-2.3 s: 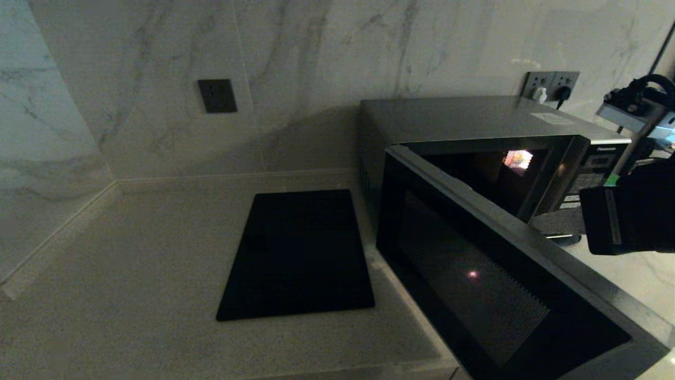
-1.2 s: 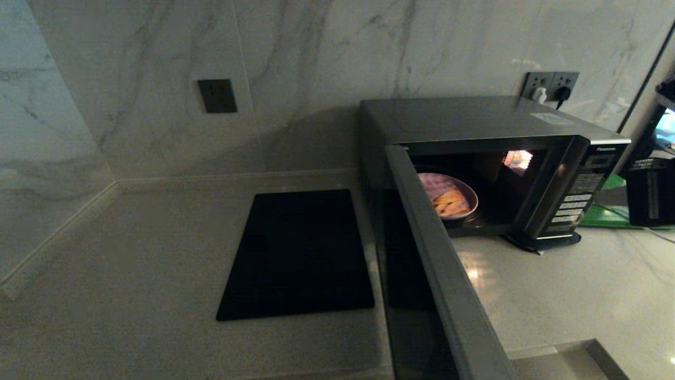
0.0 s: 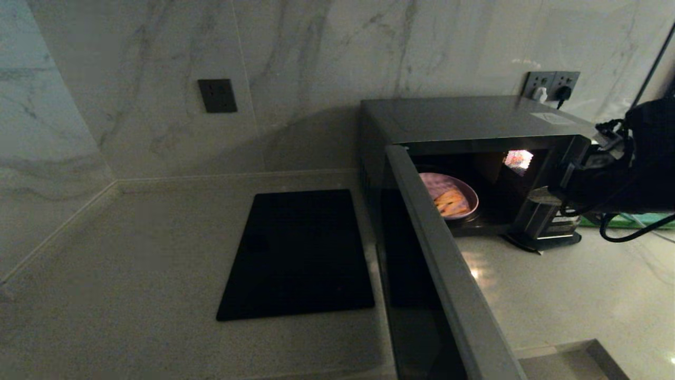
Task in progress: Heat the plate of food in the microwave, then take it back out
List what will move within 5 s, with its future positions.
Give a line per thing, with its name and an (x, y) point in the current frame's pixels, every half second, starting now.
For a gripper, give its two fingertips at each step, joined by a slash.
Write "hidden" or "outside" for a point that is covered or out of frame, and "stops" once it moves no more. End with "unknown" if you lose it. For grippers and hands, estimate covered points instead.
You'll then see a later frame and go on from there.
robot's right gripper: (535, 199)/(536, 200) (515, 205)/(534, 217) (514, 225)/(551, 242) (489, 210)/(529, 237) (465, 192)/(489, 228) (460, 201)/(481, 234) (460, 206)/(481, 239) (456, 207)/(478, 240) (458, 212)/(480, 245) (463, 211)/(486, 243) (463, 208)/(487, 241)

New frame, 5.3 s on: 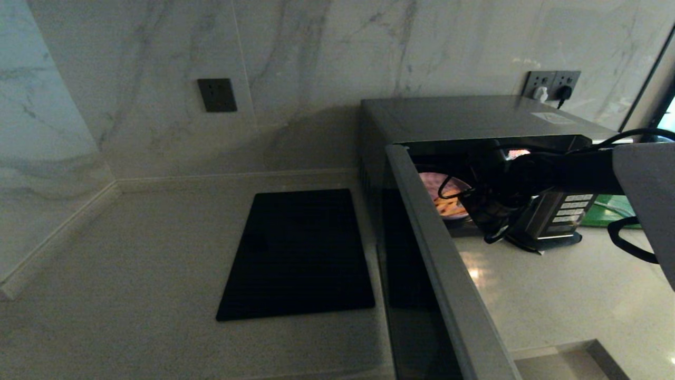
purple plate of fries: (440, 196) (441, 198) (441, 199) (443, 201) (445, 201) (447, 202) (449, 203) (456, 206) (467, 207) (506, 222) (584, 250)
robot's right gripper: (462, 207)/(486, 240) (457, 209)/(479, 241) (456, 215)/(479, 247) (463, 221)/(490, 253) (466, 221)/(489, 249) (475, 230)/(480, 236) (478, 228)/(481, 232) (487, 226)/(489, 229) (500, 222)/(503, 225) (544, 239)/(548, 243) (657, 271)/(662, 276)

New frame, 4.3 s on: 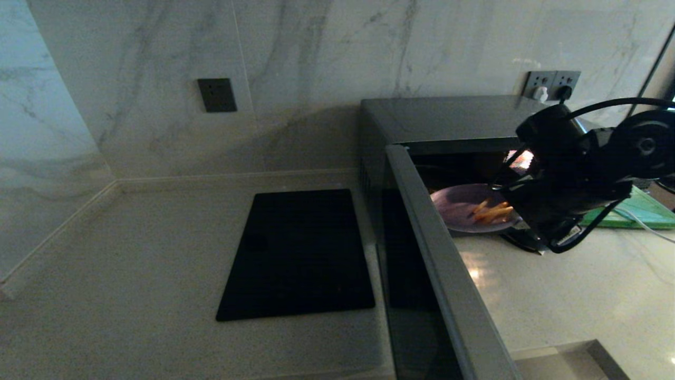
purple plate of fries: (475, 208) (543, 238) (632, 264) (673, 294) (674, 307) stops
robot's right gripper: (515, 223)/(518, 227) (601, 260)/(605, 265) outside outside outside outside outside outside outside outside outside

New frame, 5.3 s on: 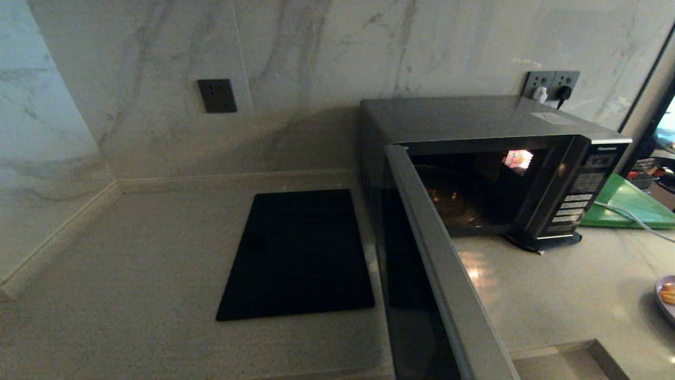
robot's right gripper: outside outside outside outside outside outside outside outside (612, 111)/(613, 111) (496, 192)/(497, 191) (461, 260)/(463, 259)

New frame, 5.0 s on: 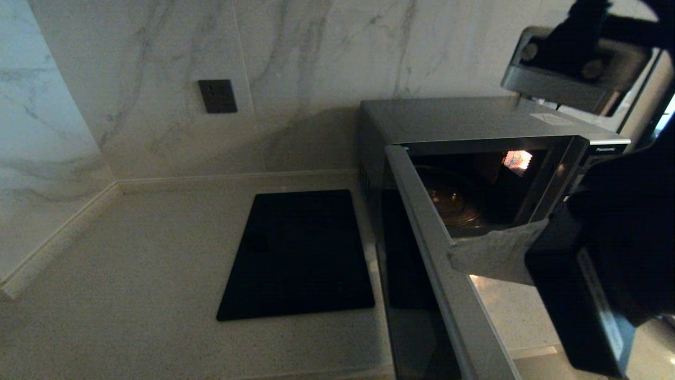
microwave door: (437, 287) (438, 287) (449, 287) (476, 280) (486, 258) (495, 235) (500, 215) (491, 205) (485, 200) stops
robot's right gripper: (461, 260)/(463, 259) (430, 286)/(431, 285) (433, 284)/(435, 283) (473, 238)/(475, 237) (536, 228)/(538, 228) (582, 204)/(584, 204) (557, 178)/(559, 178) (548, 171)/(550, 171) (532, 151)/(534, 152) stops

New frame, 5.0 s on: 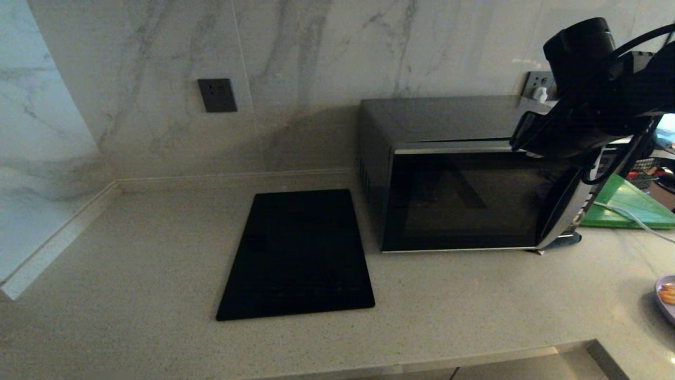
robot's right gripper: (533, 155)/(535, 155) (528, 158)/(529, 159) (518, 156)/(519, 156) (520, 153)/(521, 153) (635, 160)/(636, 161) outside stops

